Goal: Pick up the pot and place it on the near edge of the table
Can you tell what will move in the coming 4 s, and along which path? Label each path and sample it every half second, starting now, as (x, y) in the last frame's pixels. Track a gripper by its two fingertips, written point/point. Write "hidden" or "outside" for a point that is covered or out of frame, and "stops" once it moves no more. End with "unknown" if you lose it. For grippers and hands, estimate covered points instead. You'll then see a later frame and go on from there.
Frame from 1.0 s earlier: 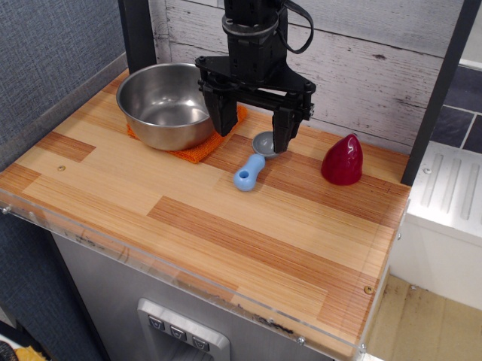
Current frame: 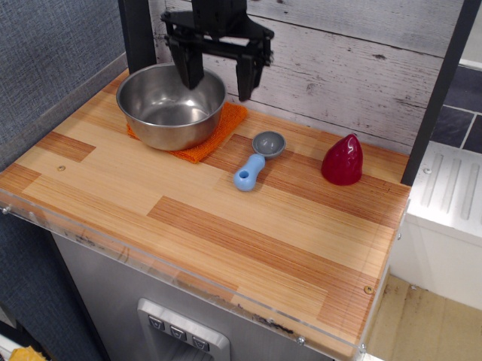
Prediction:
steel pot: (172, 107) (172, 107) (172, 107) (161, 110) (146, 120) (223, 175) (279, 210) (272, 221) (271, 223)
black robot gripper: (193, 88)/(245, 100) (184, 105)/(231, 120) (184, 124)/(220, 139) (192, 124)/(206, 132) (176, 114)/(190, 122) (259, 181)/(273, 191) (315, 230)/(328, 241) (307, 239)/(330, 256) (293, 194)/(350, 224)

